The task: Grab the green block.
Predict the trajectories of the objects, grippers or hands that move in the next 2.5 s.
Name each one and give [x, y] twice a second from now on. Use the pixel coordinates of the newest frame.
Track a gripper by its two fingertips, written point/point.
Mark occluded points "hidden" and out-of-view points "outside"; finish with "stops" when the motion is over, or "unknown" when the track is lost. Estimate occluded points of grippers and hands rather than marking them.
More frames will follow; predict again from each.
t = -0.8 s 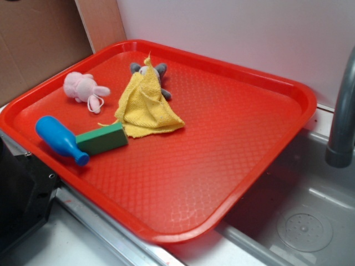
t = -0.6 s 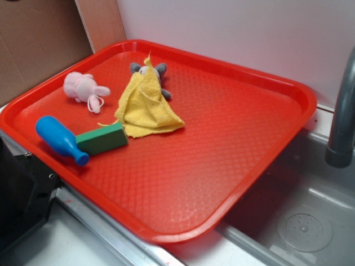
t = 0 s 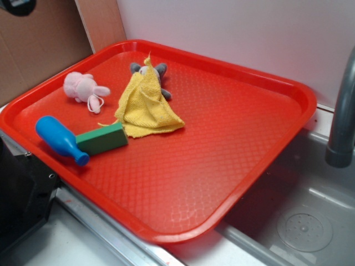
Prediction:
robot's right gripper: outside/[25, 2] [38, 27]/[52, 42] [83, 75]/[97, 93] [103, 109]/[117, 133] [104, 128]/[117, 150] [98, 135]/[106, 148]

